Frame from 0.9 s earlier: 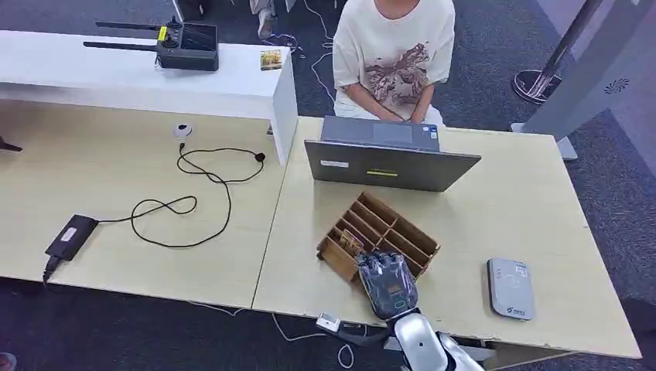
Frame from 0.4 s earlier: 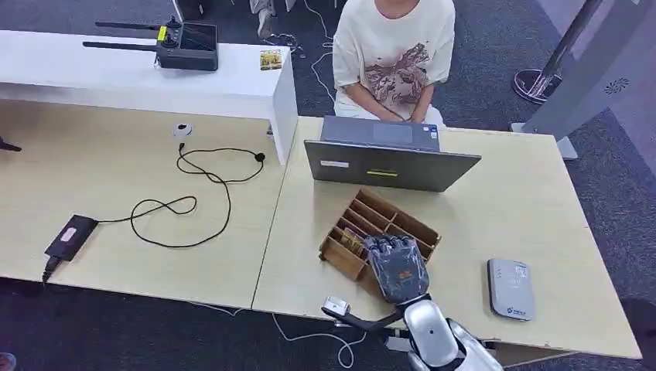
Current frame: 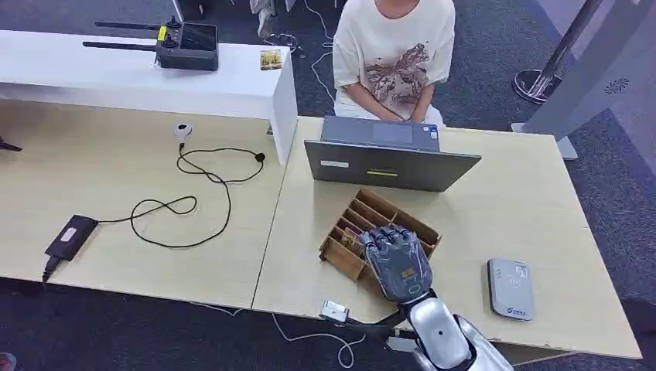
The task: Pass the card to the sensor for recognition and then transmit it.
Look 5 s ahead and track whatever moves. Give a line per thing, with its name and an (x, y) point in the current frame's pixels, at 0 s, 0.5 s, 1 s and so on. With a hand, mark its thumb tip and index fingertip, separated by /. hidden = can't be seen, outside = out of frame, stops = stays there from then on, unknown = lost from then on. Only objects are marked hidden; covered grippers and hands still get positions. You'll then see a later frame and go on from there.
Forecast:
robot hand: (366, 249)/(362, 238) (364, 251)/(360, 241) (369, 172)/(365, 162) (339, 91)/(335, 73) (337, 43)/(336, 21) (373, 46)/(377, 25) (376, 50)/(378, 26) (374, 48)/(374, 22) (405, 29)/(446, 10) (447, 40)/(517, 20) (533, 166)/(577, 120)
human hand on the left: (408, 123)/(412, 132) (408, 123)/(412, 132) (408, 123)/(412, 132) (406, 122)/(410, 131) (402, 118)/(407, 127) (396, 111)/(402, 121) (397, 109)/(402, 119) (396, 109)/(400, 120) (396, 109)/(398, 120) (396, 109)/(396, 121) (396, 111)/(395, 125)
human hand on the right: (409, 124)/(405, 133) (409, 124)/(405, 133) (409, 124)/(405, 133) (410, 122)/(407, 132) (411, 104)/(408, 108) (408, 60)/(404, 51) (401, 49)/(401, 40) (403, 53)/(405, 45) (425, 89)/(430, 89) (443, 117)/(449, 125) (441, 120)/(447, 126)

